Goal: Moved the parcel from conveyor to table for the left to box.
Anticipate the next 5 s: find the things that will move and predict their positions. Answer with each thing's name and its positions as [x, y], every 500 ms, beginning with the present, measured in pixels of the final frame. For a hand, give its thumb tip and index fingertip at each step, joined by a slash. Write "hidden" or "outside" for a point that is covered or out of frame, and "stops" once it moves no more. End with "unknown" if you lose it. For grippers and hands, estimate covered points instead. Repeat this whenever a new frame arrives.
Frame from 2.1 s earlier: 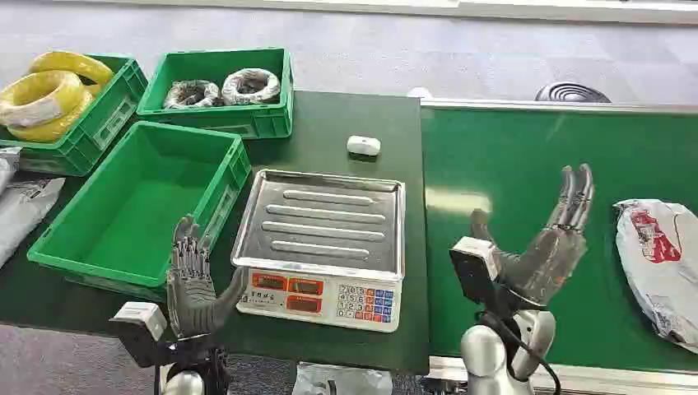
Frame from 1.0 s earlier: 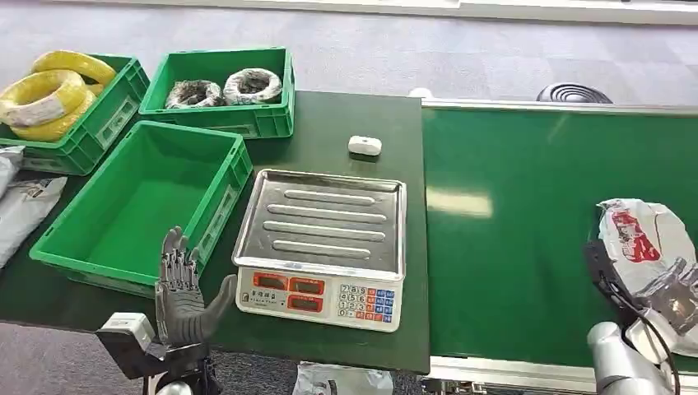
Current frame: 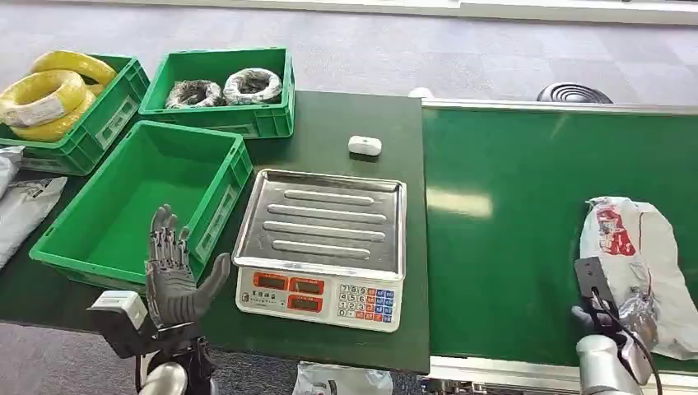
white parcel with red print: [636, 276] [614, 277] [630, 269] [664, 208] [624, 158] [494, 177] [364, 196] [288, 208] [292, 209] [297, 210] [307, 216]
left robot hand: [225, 256]/[167, 207] [217, 249]/[156, 202] [213, 247]/[149, 202] [213, 248]/[148, 204] [217, 252]/[153, 208] [221, 256]/[158, 213] [225, 260]/[163, 218] [219, 260]/[154, 219] [200, 253]/[124, 214] [181, 245]/[94, 210] [128, 161]/[33, 161]
right robot hand: [576, 311]/[639, 290] [576, 302]/[612, 294] [607, 282]/[634, 275] [653, 236]/[673, 227] [619, 213]/[634, 195] [500, 220]/[508, 198] [382, 228]/[382, 200] [316, 234]/[317, 198] [329, 238]/[343, 188] [343, 242]/[369, 178] [366, 250]/[402, 183]

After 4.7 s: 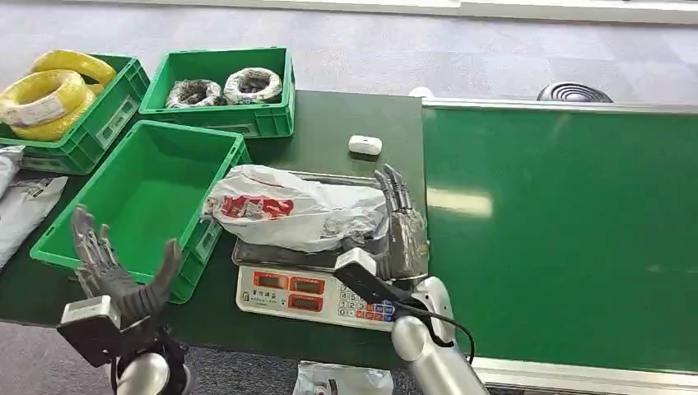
white parcel with red print: [299, 211] [312, 220] [313, 220] [313, 223] [311, 228] [308, 228] stops
left robot hand: [173, 242]/[82, 208] [98, 107]/[0, 129] [153, 72]/[19, 50] [250, 87]/[150, 22] [352, 157]/[343, 72] [358, 193]/[369, 120] [354, 220]/[380, 158] [349, 235]/[377, 180] [348, 237]/[376, 183] [344, 227]/[364, 185] [340, 217]/[351, 187]
right robot hand: [348, 243]/[380, 173] [377, 254]/[418, 190] [377, 256]/[416, 193] [383, 260]/[429, 189] [427, 267]/[506, 181] [477, 270]/[590, 178] [478, 268]/[591, 173] [480, 266]/[594, 169] [476, 262]/[585, 168] stops

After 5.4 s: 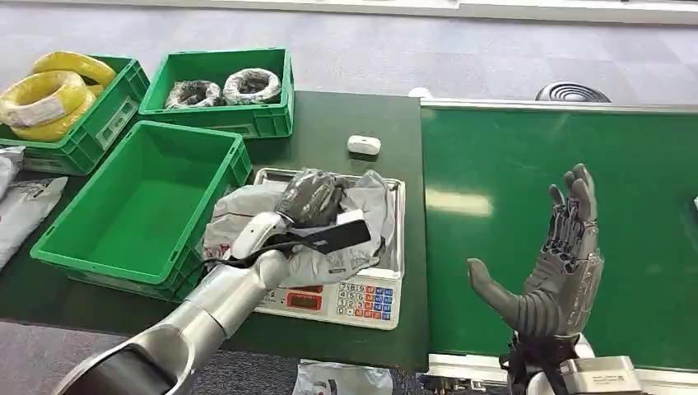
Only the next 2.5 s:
white parcel with red print: [302, 227] [278, 185] [198, 97] [138, 99] [149, 133] [159, 167]
white parcel with black lettering: [696, 204] [694, 209] [692, 219] [690, 226] [687, 233] [685, 240]
left robot hand: [337, 210]/[341, 189] [287, 156]/[288, 130] [180, 69]/[164, 41] [124, 66]/[103, 39] [132, 95]/[95, 68] [140, 124]/[87, 97]
right robot hand: [472, 262]/[580, 166] [470, 260]/[577, 166] [461, 259]/[564, 165] [439, 260]/[534, 163] [432, 259]/[523, 162] [424, 258]/[511, 161]

